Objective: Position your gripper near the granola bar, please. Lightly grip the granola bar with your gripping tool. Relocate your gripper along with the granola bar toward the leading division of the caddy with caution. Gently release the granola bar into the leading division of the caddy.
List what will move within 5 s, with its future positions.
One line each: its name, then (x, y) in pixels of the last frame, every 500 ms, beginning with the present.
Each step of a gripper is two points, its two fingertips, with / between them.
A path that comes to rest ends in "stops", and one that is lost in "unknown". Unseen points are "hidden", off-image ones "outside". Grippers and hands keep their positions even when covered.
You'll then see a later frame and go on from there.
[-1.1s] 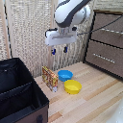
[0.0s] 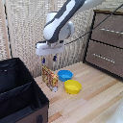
granola bar box: (50, 79) (50, 79) (50, 79) (50, 79) (50, 79) (51, 71) (52, 63) (54, 54) (57, 45) (56, 38) (52, 38)
gripper: (54, 60)/(44, 61) (53, 66)/(43, 68) (53, 74)/(43, 76) (53, 75)/(43, 77) (50, 75)/(46, 76) (52, 70)/(49, 71) (53, 60)/(50, 60) (55, 51)/(52, 51) (59, 42)/(55, 42) (60, 34)/(56, 33) (58, 34)/(54, 33)

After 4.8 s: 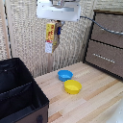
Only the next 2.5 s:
granola bar box: (53, 37) (50, 40) (42, 40) (30, 47) (17, 64) (12, 84)
gripper: (59, 33)/(54, 33) (57, 36)/(53, 35) (52, 36)/(48, 35) (39, 42)/(35, 41) (26, 56)/(22, 55) (17, 80)/(15, 78)

